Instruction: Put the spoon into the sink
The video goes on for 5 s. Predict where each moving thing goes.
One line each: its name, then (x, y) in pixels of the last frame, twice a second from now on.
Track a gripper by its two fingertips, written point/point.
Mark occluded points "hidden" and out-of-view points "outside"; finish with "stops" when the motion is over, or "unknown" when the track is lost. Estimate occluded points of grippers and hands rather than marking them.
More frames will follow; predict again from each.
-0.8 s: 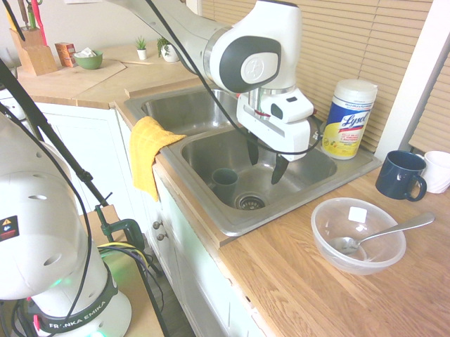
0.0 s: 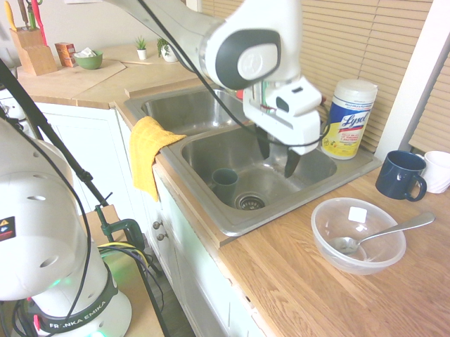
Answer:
metal spoon: (380, 234) (380, 234) (380, 234) (380, 234) (380, 234) (378, 234) (377, 234) (375, 224) (369, 186) (307, 137) (259, 156)
gripper: (289, 165)/(266, 148) (320, 166)/(295, 145) (364, 195)/(338, 167) (381, 221)/(356, 191) (381, 239)/(360, 212) (379, 236)/(367, 221) (375, 232)/(373, 229) (379, 219)/(379, 219) (377, 174)/(377, 174) (307, 121)/(307, 121) (253, 148)/(253, 148)

